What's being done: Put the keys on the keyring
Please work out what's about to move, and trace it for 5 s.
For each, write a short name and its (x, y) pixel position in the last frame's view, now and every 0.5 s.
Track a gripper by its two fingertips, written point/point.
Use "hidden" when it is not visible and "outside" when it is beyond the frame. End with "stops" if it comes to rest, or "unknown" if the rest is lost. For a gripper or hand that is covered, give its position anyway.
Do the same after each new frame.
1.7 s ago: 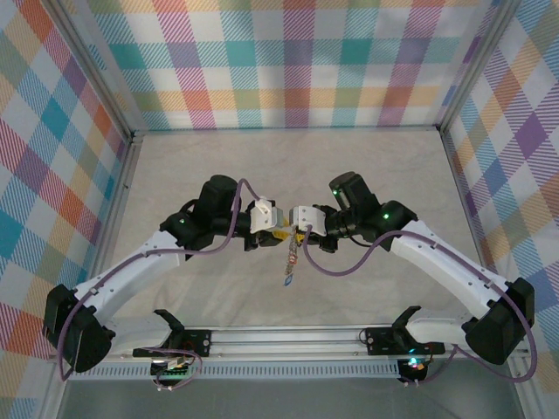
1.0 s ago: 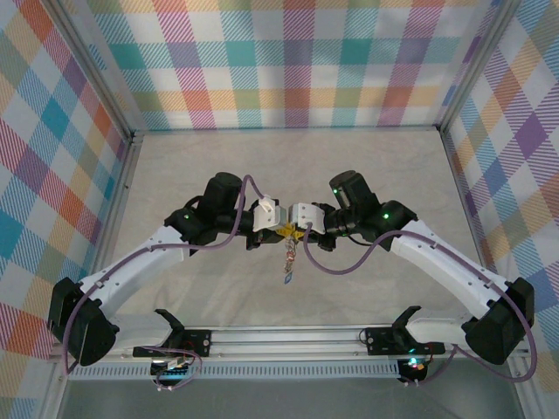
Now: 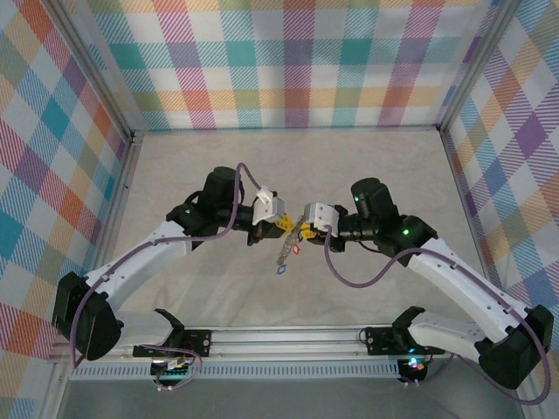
large metal keyring: (291, 240) (292, 239) (294, 240) (295, 243) (293, 242) (287, 238) (287, 238) (288, 237) (290, 239) (293, 245) (295, 251)
key with blue tag: (281, 269) (287, 270) (293, 270) (299, 272) (291, 268) (275, 264) (280, 267) (285, 264) (290, 265) (293, 274) (297, 282)
key with red tag: (295, 248) (291, 241) (289, 243) (288, 250) (292, 248) (293, 241) (288, 244) (295, 244) (298, 247) (295, 254) (292, 260)
robot's left gripper: (292, 227)/(292, 227) (294, 225)/(294, 225) (294, 224)/(294, 224) (294, 225)/(294, 225) (294, 227)/(294, 227) (295, 225)/(295, 225) (297, 223)/(297, 224) (297, 223)/(297, 223) (298, 224)/(298, 224) (292, 232)/(291, 240) (292, 228)/(292, 239)
robot's right gripper: (302, 233)/(303, 228) (300, 230)/(300, 227) (303, 230)/(304, 225) (303, 229)/(304, 223) (300, 227)/(300, 227) (298, 228)/(298, 228) (297, 229)/(298, 223) (299, 230)/(299, 224) (299, 228)/(299, 227) (302, 235)/(302, 235) (300, 240)/(300, 240)

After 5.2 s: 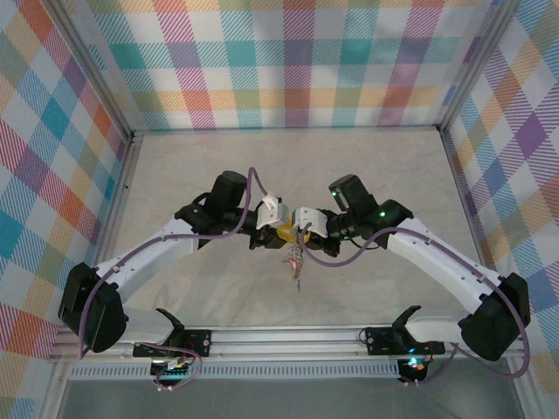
large metal keyring: (296, 253) (295, 254) (296, 253) (299, 252) (300, 249) (294, 247) (299, 250) (296, 247) (300, 243) stops
key with blue tag: (299, 285) (294, 284) (294, 283) (298, 282) (300, 279) (284, 274) (296, 281) (293, 277) (303, 275) stops
key with red tag: (291, 263) (293, 263) (293, 263) (293, 261) (294, 257) (301, 248) (294, 255) (292, 256) (305, 250) (315, 245) (310, 242)
robot's left gripper: (294, 229)/(293, 239) (297, 235)/(296, 243) (296, 240)/(296, 240) (298, 238)/(298, 238) (299, 235)/(299, 235) (299, 234)/(299, 234) (299, 235)/(299, 235) (299, 233)/(299, 233) (298, 232)/(298, 233) (292, 225)/(293, 235) (303, 220)/(304, 230)
robot's right gripper: (301, 242)/(301, 241) (301, 244)/(301, 243) (301, 245)/(301, 242) (304, 244)/(305, 236) (301, 237)/(302, 234) (301, 237)/(302, 231) (304, 237)/(304, 235) (301, 236)/(301, 232) (302, 235)/(302, 235) (310, 228)/(310, 228) (310, 231)/(310, 231)

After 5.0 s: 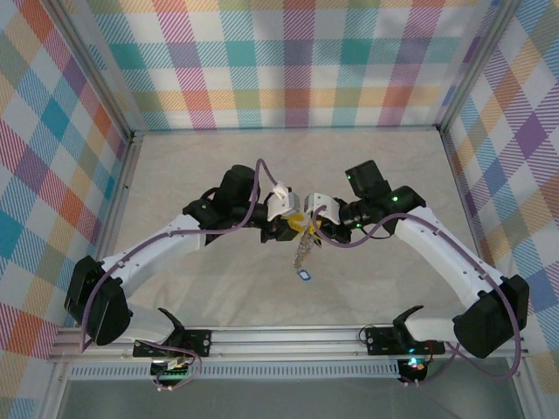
large metal keyring: (305, 243) (310, 245) (307, 250) (312, 249) (310, 247) (299, 237) (295, 233) (300, 237) (305, 238) (303, 239) (298, 241)
key with blue tag: (303, 274) (321, 273) (300, 278) (315, 278) (310, 276) (295, 268) (293, 262) (290, 268) (298, 269) (298, 264) (290, 271)
key with red tag: (310, 242) (298, 244) (301, 252) (300, 256) (305, 253) (300, 242) (287, 238) (316, 250) (309, 240) (309, 243) (298, 248)
robot's left gripper: (303, 221)/(304, 230) (307, 229)/(307, 229) (307, 234)/(307, 234) (309, 231)/(309, 231) (310, 228)/(310, 229) (310, 222)/(310, 222) (309, 215)/(310, 216) (304, 216)/(304, 223) (301, 223)/(301, 230) (301, 222)/(301, 230) (297, 219)/(298, 227)

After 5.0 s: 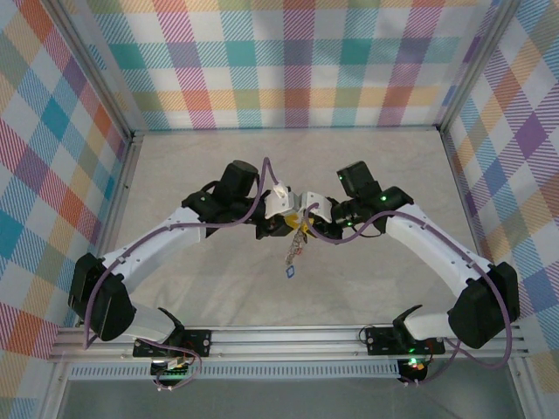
key with blue tag: (290, 271) (298, 270) (295, 268) (294, 268) (294, 268) (295, 270) (296, 272) (300, 271) (293, 272) (295, 273) (303, 271)
key with red tag: (298, 248) (296, 246) (292, 241) (292, 240) (294, 241) (296, 244) (293, 249) (286, 244) (290, 245) (286, 244) (294, 235)

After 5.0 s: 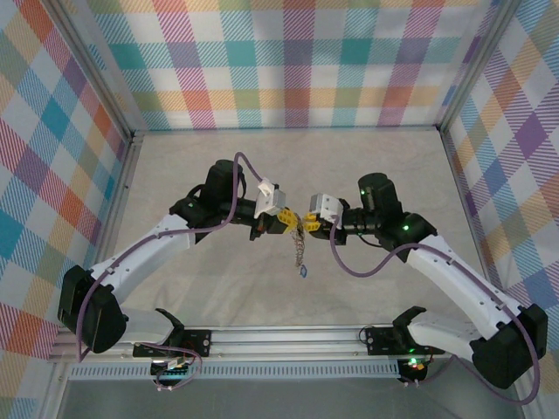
large metal keyring: (299, 240) (297, 237) (294, 239) (289, 233) (285, 231) (284, 232) (284, 229) (301, 230) (306, 229) (300, 227) (300, 231)
key with blue tag: (303, 271) (298, 271) (297, 268) (283, 264) (285, 261) (284, 260) (280, 258) (309, 264) (314, 260) (290, 256) (296, 260)
key with red tag: (294, 235) (301, 245) (281, 248) (275, 236) (271, 231) (278, 229) (270, 229) (296, 227) (304, 225) (290, 232) (275, 237)
robot's left gripper: (296, 223)/(296, 223) (297, 220)/(297, 220) (297, 220)/(297, 220) (299, 218)/(299, 219) (299, 216)/(299, 216) (302, 215)/(302, 215) (304, 213)/(304, 213) (302, 212)/(302, 212) (302, 208)/(302, 209) stops
robot's right gripper: (304, 226)/(304, 220) (302, 225)/(302, 224) (298, 225)/(298, 225) (299, 227)/(300, 222) (295, 224)/(297, 218) (297, 223)/(298, 216) (296, 220)/(298, 213) (306, 220)/(309, 209) (309, 230)/(312, 219) (308, 225)/(312, 214) (307, 220)/(310, 212)

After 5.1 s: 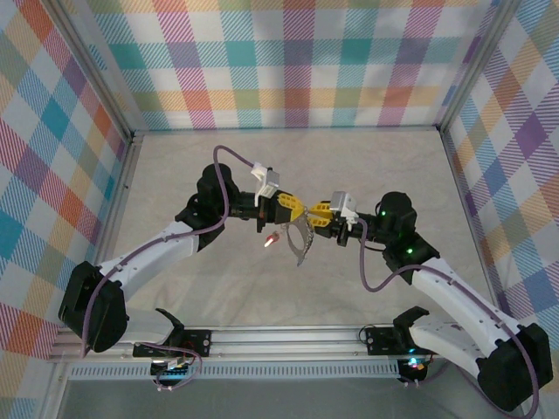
key with blue tag: (300, 261) (295, 265) (301, 263) (308, 267) (301, 268) (297, 270) (297, 271) (293, 272) (291, 269) (291, 264) (308, 268)
key with red tag: (273, 238) (286, 240) (296, 237) (296, 242) (297, 249) (298, 243) (301, 243) (304, 248) (304, 248) (302, 245) (306, 236)
robot's left gripper: (303, 208)/(303, 209) (305, 212)/(305, 212) (305, 213)/(305, 213) (298, 213)/(298, 219) (295, 218)/(295, 225) (297, 224)/(297, 229) (299, 229)/(299, 230) (306, 226)/(306, 226) (308, 223)/(308, 223) stops
robot's right gripper: (307, 219)/(309, 212) (306, 216)/(306, 213) (304, 215)/(304, 214) (303, 215)/(303, 214) (304, 224)/(304, 224) (302, 227)/(302, 227) (302, 231)/(303, 227) (308, 232)/(309, 222) (314, 231)/(316, 224) (312, 231)/(314, 223) (314, 229)/(317, 217)

